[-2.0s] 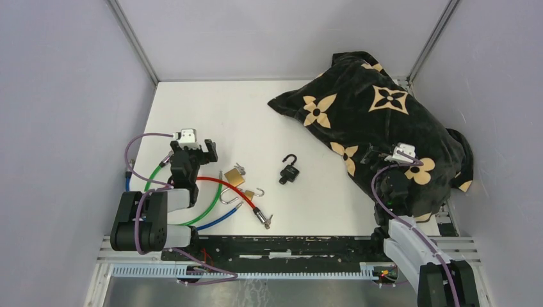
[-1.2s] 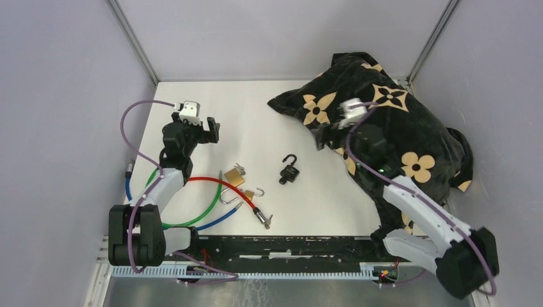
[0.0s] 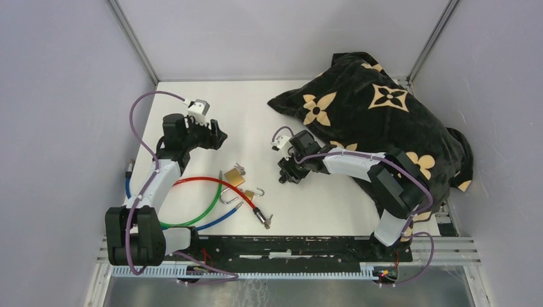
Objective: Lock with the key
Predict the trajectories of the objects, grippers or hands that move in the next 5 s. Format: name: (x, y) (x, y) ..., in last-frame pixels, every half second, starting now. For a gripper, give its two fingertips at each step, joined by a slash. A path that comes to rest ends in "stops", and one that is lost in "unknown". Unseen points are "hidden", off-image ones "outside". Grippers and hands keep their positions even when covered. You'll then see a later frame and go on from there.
black padlock with key: (289, 170) (271, 156) (250, 148) (246, 150) (247, 161) (249, 174) (249, 176) (247, 177) stops
robot's left gripper: (213, 131)/(227, 135) (220, 136)/(230, 139) (236, 143)/(248, 154) (249, 155)/(251, 158) (248, 167)/(251, 170) (250, 179)/(252, 184) (250, 181)/(252, 186) (247, 180)/(248, 186) stops
robot's right gripper: (290, 179)/(296, 170) (267, 159)/(276, 149) (247, 162)/(258, 151) (243, 164)/(253, 152) (258, 177)/(268, 147) (268, 189)/(265, 170) (262, 174)/(258, 165) (257, 167)/(256, 165) (261, 187)/(258, 177) (265, 192)/(262, 164) (253, 179)/(253, 178)

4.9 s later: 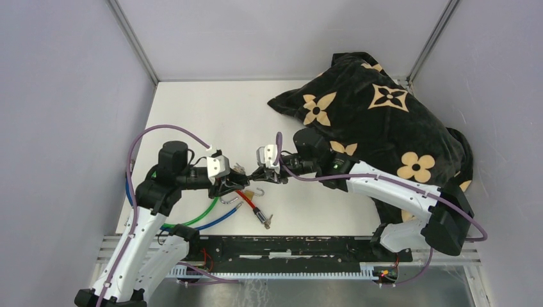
black padlock with key: (244, 179) (246, 179) (249, 176) (251, 174) (251, 175) (253, 176) (253, 176) (252, 176) (250, 175) (249, 170) (247, 164)
robot's left gripper: (243, 178)/(244, 185) (245, 178)/(246, 185) (246, 170)/(249, 182) (248, 170)/(250, 180) (249, 169)/(250, 176) (247, 172)/(248, 179) (246, 170)/(247, 178) (247, 170)/(248, 178) (247, 170)/(248, 179) (246, 167)/(247, 175) (244, 162)/(247, 169)
robot's right gripper: (254, 179)/(253, 175) (255, 179)/(255, 179) (259, 176)/(259, 176) (260, 172)/(260, 172) (261, 176)/(261, 175) (271, 189)/(267, 165) (270, 180)/(269, 174) (267, 176)/(267, 174) (262, 176)/(262, 175) (256, 168)/(256, 167) (254, 161)/(254, 160)

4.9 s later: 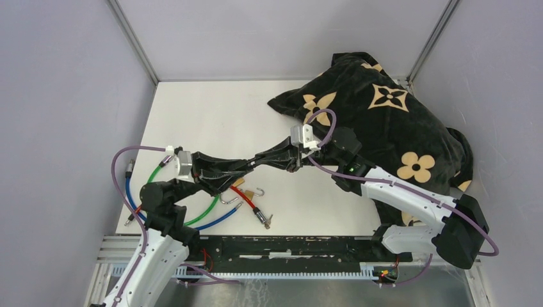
black padlock with key: (247, 165) (248, 164) (248, 161) (249, 162) (251, 164) (250, 164) (250, 173) stops
robot's left gripper: (244, 162)/(247, 170) (246, 162)/(249, 169) (246, 160)/(249, 166) (247, 160)/(250, 167) (248, 163)/(251, 170) (247, 161)/(250, 169) (249, 169)/(251, 178) (251, 172)/(252, 181) (251, 172)/(253, 180) (249, 170)/(251, 178) (247, 167)/(250, 175)
robot's right gripper: (254, 161)/(254, 160) (253, 162)/(253, 160) (252, 158)/(252, 156) (253, 159)/(253, 158) (254, 163)/(254, 162) (253, 163)/(253, 162) (256, 176)/(256, 175) (250, 178)/(250, 176) (254, 177)/(254, 176) (258, 182)/(257, 171) (264, 184)/(263, 167)

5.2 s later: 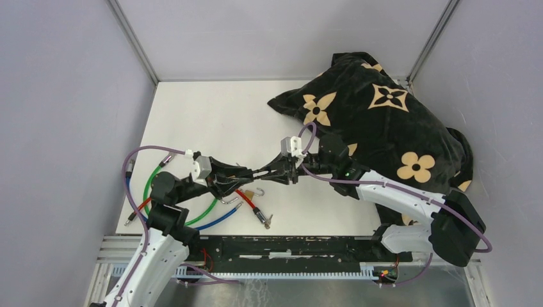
black padlock with key: (250, 174) (251, 177) (253, 176) (249, 172) (249, 171) (249, 175) (251, 172) (256, 162) (261, 152) (257, 151) (249, 153)
robot's left gripper: (247, 168)/(250, 176) (248, 170)/(250, 178) (240, 156)/(249, 179) (237, 154)/(246, 176) (241, 163)/(243, 171) (244, 170)/(246, 177) (243, 174)/(246, 181) (243, 173)/(246, 181) (237, 151)/(248, 177) (241, 152)/(249, 170) (245, 162)/(245, 162)
robot's right gripper: (261, 178)/(261, 171) (262, 177)/(262, 177) (266, 175)/(266, 175) (266, 171)/(266, 170) (257, 173)/(257, 170) (256, 185)/(251, 162) (251, 188)/(248, 176) (247, 184)/(247, 179) (257, 166)/(258, 160) (250, 160)/(251, 153) (243, 161)/(244, 154)

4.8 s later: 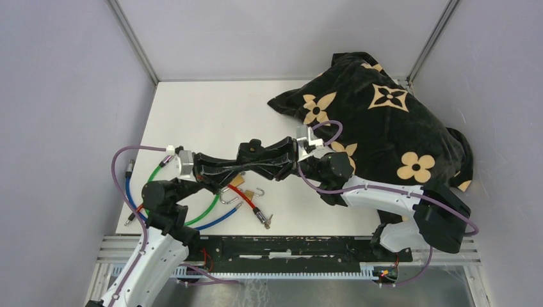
black padlock with key: (249, 153) (249, 151) (250, 152) (252, 158) (253, 161) (253, 160) (273, 159) (280, 169) (280, 174) (274, 173) (270, 173)
robot's left gripper: (245, 161)/(246, 163) (242, 156)/(242, 156) (232, 149)/(232, 149) (235, 155)/(235, 155) (235, 156)/(235, 156) (236, 157)/(236, 157) (238, 164)/(245, 185) (243, 170)/(251, 177) (249, 168)/(254, 172) (260, 176)/(261, 177) (256, 173)/(256, 173)
robot's right gripper: (243, 161)/(244, 155) (248, 171)/(251, 147) (274, 190)/(276, 163) (262, 179)/(267, 153) (249, 171)/(252, 155) (248, 165)/(250, 157) (273, 162)/(276, 155) (284, 174)/(285, 166) (284, 177)/(285, 169) (271, 177)/(272, 168) (267, 179)/(267, 170)

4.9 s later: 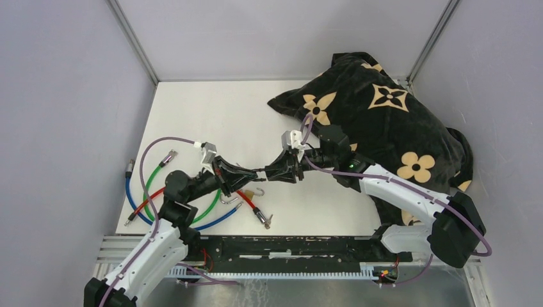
black padlock with key: (271, 173) (269, 170) (269, 168) (270, 169) (267, 163) (264, 159) (262, 158) (261, 156) stops
robot's left gripper: (257, 174)/(257, 174) (255, 169)/(255, 169) (254, 166)/(254, 166) (254, 166)/(254, 166) (253, 162)/(253, 162) (252, 157)/(252, 157) (252, 159)/(252, 159) (252, 154)/(252, 154) (250, 150)/(250, 150) (253, 151)/(253, 151) (257, 155)/(257, 155)
robot's right gripper: (268, 178)/(267, 169) (266, 175)/(265, 167) (264, 176)/(263, 163) (265, 174)/(264, 166) (261, 169)/(261, 161) (258, 163)/(258, 155) (256, 165)/(255, 156) (254, 159)/(254, 151) (251, 155)/(252, 147) (254, 156)/(254, 148) (257, 160)/(256, 151)

